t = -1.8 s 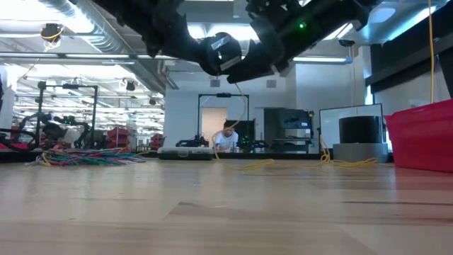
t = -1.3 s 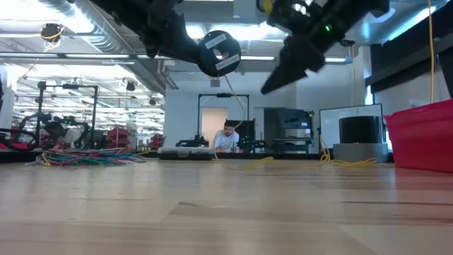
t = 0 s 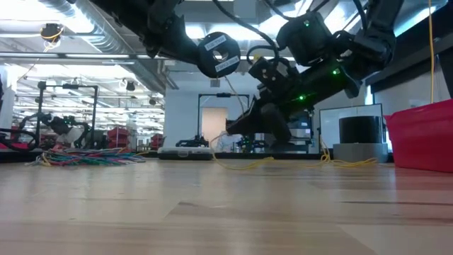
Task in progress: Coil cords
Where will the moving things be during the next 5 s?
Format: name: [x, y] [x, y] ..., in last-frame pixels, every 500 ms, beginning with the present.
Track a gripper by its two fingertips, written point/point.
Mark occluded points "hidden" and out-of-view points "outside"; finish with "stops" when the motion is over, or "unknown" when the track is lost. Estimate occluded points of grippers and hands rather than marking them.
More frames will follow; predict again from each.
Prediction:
black spool with white labels: [217, 55] [217, 71] [216, 86] [220, 92] [227, 95] [232, 94] [237, 85] [243, 72] [239, 71] [238, 68] [240, 53]
robot's left gripper: [205, 62]/[205, 62] [197, 79]/[197, 79] [202, 92]/[202, 92] [212, 105]/[212, 105] [216, 106]/[216, 106] [222, 101]/[222, 101] [229, 91]/[229, 91] [235, 78]/[235, 78] [227, 76]/[227, 76] [224, 78]/[224, 78] [231, 59]/[231, 59]
robot's right gripper: [228, 131]/[229, 130] [263, 108]/[263, 108] [258, 80]/[259, 81] [244, 60]/[244, 61] [219, 60]/[219, 61] [215, 71]/[215, 72] [222, 88]/[222, 88] [229, 99]/[229, 99] [241, 113]/[242, 113] [270, 104]/[268, 102] [234, 139]/[235, 136]

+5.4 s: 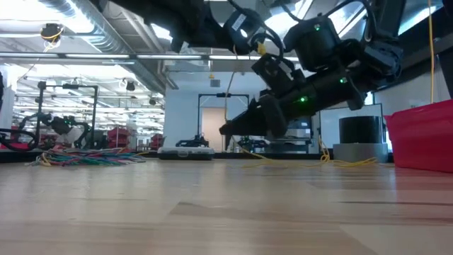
black spool with white labels: [243, 31] [232, 44] [227, 68] [242, 84] [251, 79] [248, 62] [242, 66] [233, 62] [225, 58] [206, 41] [180, 16]
yellow cord: [273, 145] [279, 142] [289, 135] [287, 136] [288, 134] [288, 135] [283, 142] [284, 138] [284, 135] [281, 131] [276, 127]
robot's left gripper: [233, 44]/[233, 44] [217, 52]/[217, 52] [212, 83]/[212, 83] [231, 101]/[231, 101] [242, 79]/[242, 79] [234, 72]/[234, 72] [232, 75]/[232, 75] [232, 75]/[232, 75] [229, 74]/[229, 74] [177, 18]/[177, 18] [148, 4]/[148, 4]
robot's right gripper: [220, 131]/[223, 128] [251, 116]/[251, 116] [271, 91]/[271, 91] [258, 73]/[258, 73] [237, 95]/[237, 95] [249, 84]/[248, 87] [297, 73]/[291, 78] [276, 125]/[274, 124] [269, 153]/[268, 151] [285, 153]/[285, 153] [293, 158]/[293, 158]

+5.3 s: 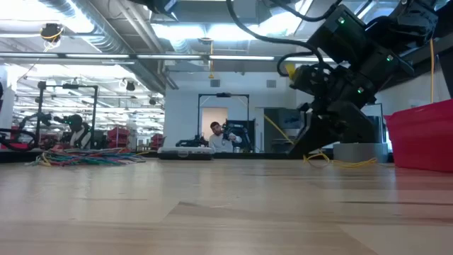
black spool with white labels: [165, 1] [181, 21] [188, 26] [189, 24] [188, 25] [188, 31] [202, 50] [216, 68] [221, 69] [219, 58] [216, 52]
yellow cord: [273, 124] [260, 145] [258, 146] [258, 146] [260, 145] [271, 140] [278, 137] [286, 134] [287, 134] [284, 137] [280, 139]
robot's left gripper: [155, 7]/[155, 7] [177, 37]/[177, 37] [178, 32]/[178, 32] [178, 30]/[178, 30] [178, 31]/[178, 31] [175, 37]/[175, 37] [188, 72]/[188, 72] [203, 79]/[203, 79] [225, 81]/[225, 81] [226, 62]/[226, 62] [201, 57]/[201, 57]
robot's right gripper: [289, 156]/[288, 155] [284, 144]/[282, 141] [223, 68]/[226, 70] [207, 116]/[210, 113] [212, 126]/[213, 126] [241, 113]/[241, 113] [246, 76]/[246, 76] [234, 49]/[234, 49] [230, 47]/[230, 47] [225, 71]/[225, 71] [242, 91]/[242, 91]

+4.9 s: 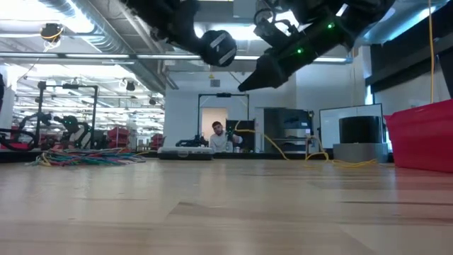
black spool with white labels: [218, 49] [212, 56] [211, 56] [212, 56] [212, 56] [207, 75] [209, 91] [209, 103] [217, 106] [220, 104] [223, 99]
robot's left gripper: [205, 52]/[205, 52] [200, 61]/[200, 61] [200, 62]/[200, 62] [200, 62]/[200, 62] [201, 61]/[201, 61] [190, 75]/[190, 75] [201, 92]/[201, 92] [190, 109]/[190, 109] [206, 109]/[206, 109] [206, 112]/[206, 112] [213, 105]/[213, 105]
robot's right gripper: [241, 92]/[241, 92] [243, 94]/[245, 93] [249, 124]/[250, 123] [223, 149]/[226, 147] [224, 151]/[224, 151] [243, 111]/[243, 111] [241, 82]/[241, 83] [253, 101]/[253, 101] [228, 87]/[229, 87] [228, 78]/[229, 79] [209, 97]/[210, 98]

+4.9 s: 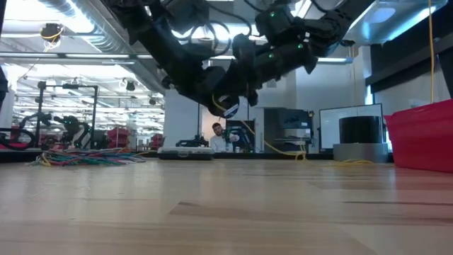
black spool with white labels: [223, 102] [219, 82] [210, 72] [204, 73] [203, 75] [203, 78] [207, 83] [211, 89] [217, 94] [223, 97] [229, 101]
robot's left gripper: [212, 107]/[212, 107] [211, 80]/[211, 80] [191, 80]/[191, 80] [189, 82]/[189, 82] [190, 82]/[190, 82] [190, 82]/[190, 82] [190, 82]/[190, 82] [196, 93]/[196, 93] [210, 97]/[210, 97] [202, 106]/[202, 106] [217, 113]/[217, 113]
robot's right gripper: [208, 90]/[209, 91] [217, 114]/[217, 114] [221, 98]/[221, 98] [229, 81]/[230, 85] [261, 110]/[260, 110] [246, 144]/[245, 140] [250, 134]/[250, 133] [238, 76]/[238, 76] [234, 74]/[234, 74] [244, 83]/[244, 83] [229, 78]/[229, 79]

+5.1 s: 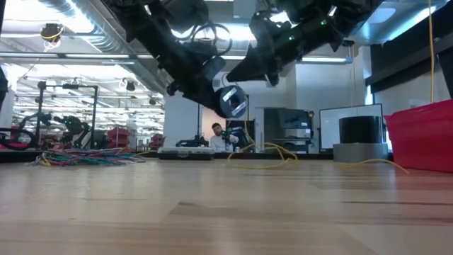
black spool with white labels: [230, 102] [227, 86] [225, 70] [223, 70] [224, 69] [224, 69] [224, 69] [219, 72] [212, 76] [197, 81] [181, 86]
yellow cord: [281, 149] [280, 149] [279, 149] [278, 151] [278, 151] [278, 151] [278, 151] [280, 151] [284, 152] [294, 151] [304, 149]
robot's left gripper: [218, 110]/[218, 110] [226, 97]/[226, 97] [213, 76]/[213, 76] [210, 79]/[210, 79] [211, 78]/[211, 78] [210, 79]/[210, 79] [211, 79]/[211, 79] [210, 79]/[210, 79] [209, 80]/[209, 80] [184, 84]/[184, 84] [165, 91]/[165, 91]
robot's right gripper: [227, 79]/[227, 79] [227, 99]/[228, 99] [240, 97]/[240, 97] [261, 98]/[261, 97] [278, 146]/[276, 143] [288, 157]/[284, 150] [281, 148]/[275, 145] [287, 179]/[280, 174] [320, 184]/[319, 184] outside outside

